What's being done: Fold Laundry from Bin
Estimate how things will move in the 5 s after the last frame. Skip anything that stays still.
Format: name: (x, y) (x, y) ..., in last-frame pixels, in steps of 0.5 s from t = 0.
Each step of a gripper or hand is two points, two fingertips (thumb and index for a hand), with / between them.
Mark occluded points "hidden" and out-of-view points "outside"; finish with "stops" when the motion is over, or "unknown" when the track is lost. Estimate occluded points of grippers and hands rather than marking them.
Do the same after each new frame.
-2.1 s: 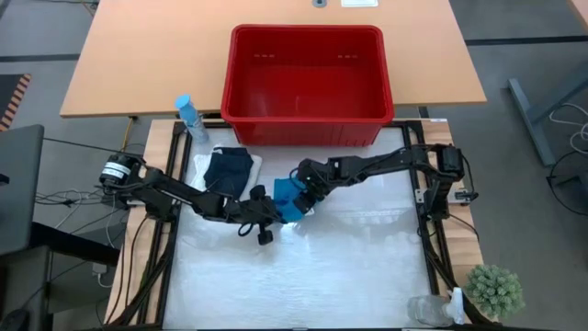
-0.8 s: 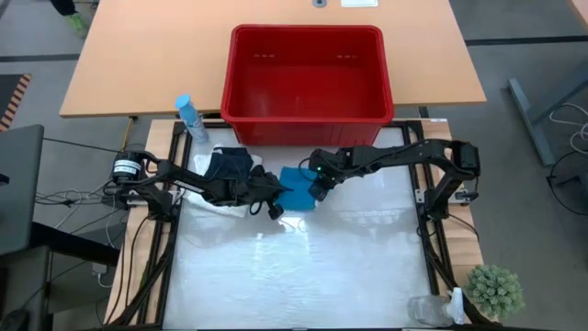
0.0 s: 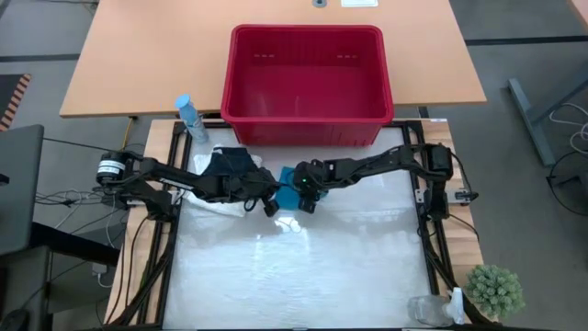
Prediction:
blue cloth: (295, 188) (296, 188) (297, 188) (298, 188) (302, 187) (307, 187) (311, 187) (312, 187) (311, 187) (311, 188) (300, 186)
robot's left gripper: (281, 187)/(281, 187) (277, 184)/(282, 189) (270, 179)/(280, 184) (276, 182)/(287, 187) (285, 186)/(296, 191) (293, 191)/(294, 191) (293, 191)/(294, 191) (293, 190)/(295, 191) (293, 189)/(297, 191) (298, 195)/(299, 196) (293, 190)/(293, 190)
robot's right gripper: (299, 195)/(302, 187) (298, 189)/(300, 181) (311, 181)/(314, 174) (318, 187)/(321, 180) (324, 196)/(327, 188) (342, 190)/(349, 186) (338, 191)/(345, 188) (331, 186)/(344, 182) (323, 196)/(335, 191) (324, 197)/(326, 197) (312, 189)/(313, 188)

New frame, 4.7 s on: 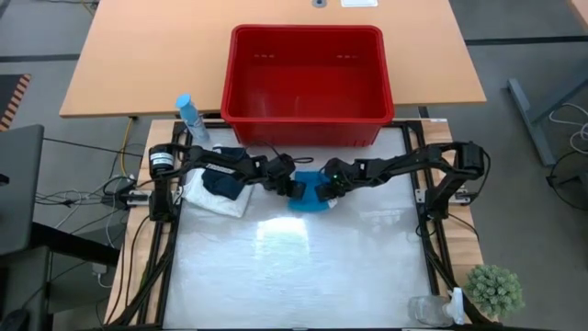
blue cloth: (310, 190) (294, 184) (269, 166) (244, 169) (223, 171) stops
robot's left gripper: (298, 195)/(298, 195) (288, 185)/(288, 185) (263, 168)/(263, 168) (218, 158)/(218, 158) (210, 170)/(210, 170) (207, 167)/(215, 170) (209, 153)/(217, 156) (227, 171)/(229, 172) stops
robot's right gripper: (322, 195)/(323, 194) (303, 184)/(304, 183) (279, 167)/(280, 166) (236, 166)/(238, 165) (235, 178)/(236, 177) (238, 180)/(244, 176) (239, 175)/(245, 171) (238, 175)/(244, 171) (245, 168)/(250, 163) (234, 180)/(236, 177) (238, 189)/(239, 187)

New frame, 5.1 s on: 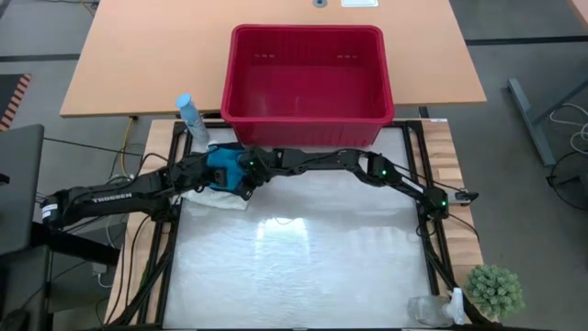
blue cloth: (226, 169) (226, 167) (226, 167) (225, 167) (226, 168) (226, 168) (226, 168) (246, 181) (266, 194) (280, 204) (287, 211)
dark navy cloth: (227, 168) (227, 168) (227, 168) (227, 168) (227, 168) (227, 168) (227, 168) (247, 180) (267, 192) (282, 201) (289, 209)
white towel: (221, 177) (221, 177) (221, 177) (221, 177) (221, 177) (221, 177) (221, 177) (241, 188) (260, 199) (274, 207) (280, 213)
robot's left gripper: (226, 168)/(226, 168) (210, 164)/(213, 165) (212, 166)/(216, 166) (205, 154)/(209, 154) (207, 160)/(207, 160) (194, 160)/(194, 160) (190, 162)/(190, 162) (200, 167)/(200, 167) (229, 176)/(229, 176) (271, 186)/(271, 186) (267, 186)/(267, 186)
robot's right gripper: (238, 189)/(239, 187) (235, 179)/(237, 177) (252, 154)/(254, 151) (243, 149)/(243, 149) (255, 155)/(255, 155) (277, 146)/(277, 146) (278, 157)/(279, 157) (305, 153)/(306, 153) (353, 123)/(353, 123) (353, 115)/(354, 115) (350, 130)/(352, 128)

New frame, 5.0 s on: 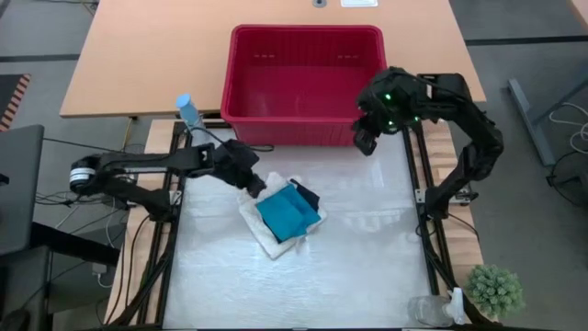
blue cloth: (287, 211) (287, 211) (287, 211) (287, 211) (287, 210) (288, 208) (287, 206) (288, 206) (290, 198) (300, 181) (307, 156)
dark navy cloth: (289, 209) (289, 209) (289, 209) (289, 209) (290, 208) (290, 207) (288, 205) (289, 205) (291, 197) (300, 180) (308, 156)
white towel: (280, 213) (280, 213) (280, 213) (280, 213) (281, 212) (284, 208) (285, 205) (286, 204) (290, 197) (300, 181) (309, 158)
robot's left gripper: (267, 186)/(267, 186) (234, 209)/(238, 209) (234, 226)/(243, 223) (240, 230)/(248, 224) (253, 230)/(260, 223) (257, 211)/(266, 206) (266, 208)/(271, 205) (270, 204)/(271, 203) (279, 190)/(280, 189) (291, 175)/(291, 174) (297, 150)/(298, 149)
robot's right gripper: (350, 130)/(352, 128) (343, 168)/(351, 158) (314, 197)/(320, 190) (307, 198)/(314, 190) (308, 193)/(315, 185) (304, 201)/(311, 194) (298, 203)/(304, 200) (297, 201)/(299, 200) (296, 195)/(298, 194) (300, 179)/(302, 178) (304, 156)/(306, 154)

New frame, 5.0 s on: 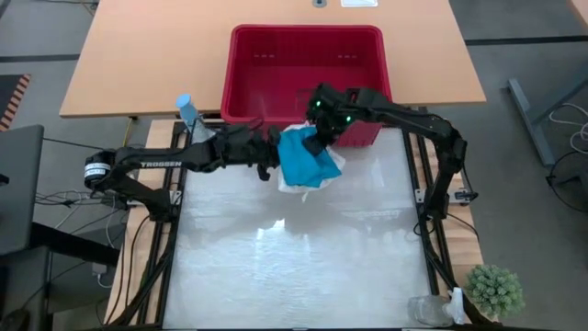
blue cloth: (307, 156) (299, 122) (294, 98) (295, 85) (296, 94) stops
dark navy cloth: (308, 156) (300, 121) (296, 97) (298, 85) (298, 94) stops
white towel: (309, 158) (301, 120) (297, 96) (299, 86) stops
hand on the left: outside outside outside (284, 252)/(270, 255) (280, 255)/(266, 257) (275, 251)/(258, 255) (272, 244)/(253, 249) (257, 262)/(237, 259) outside outside outside
hand on the right: outside outside outside (325, 279)/(338, 273) (328, 272)/(343, 267) (332, 266)/(351, 261) (339, 261)/(360, 256) (378, 294)/(400, 288) outside outside outside
robot's left gripper: (297, 150)/(298, 149) (286, 105)/(287, 104) (280, 63)/(281, 61) (290, 74)/(290, 72) (280, 89)/(282, 87) (276, 88)/(282, 83) (276, 64)/(283, 59) (283, 32)/(287, 27) outside (184, 8)/(193, 19) (149, 77)/(156, 85)
robot's right gripper: (304, 156)/(306, 154) (301, 117)/(303, 116) (297, 79)/(299, 78) (302, 84)/(303, 85) (310, 96)/(312, 96) (314, 93)/(324, 96) (315, 73)/(325, 76) (325, 46)/(334, 47) (370, 46)/(376, 35) (462, 84)/(466, 64) (462, 123)/(464, 105)

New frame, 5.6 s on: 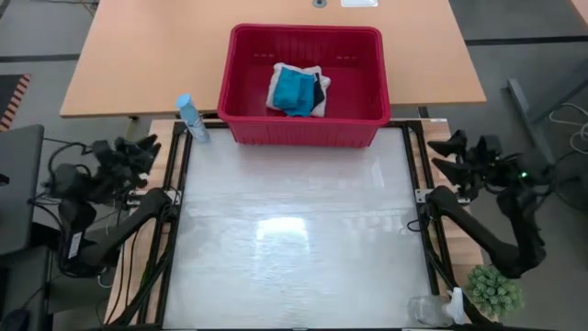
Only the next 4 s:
robot's left gripper: (155, 133)/(159, 140) (198, 138)/(198, 145) (215, 152)/(215, 160) (224, 168)/(226, 176) (225, 173)/(228, 181) (231, 189)/(230, 198) stops
robot's right gripper: (428, 153)/(424, 139) (412, 163)/(406, 149) (390, 183)/(381, 169) (371, 196)/(368, 181) (367, 202)/(365, 186) stops

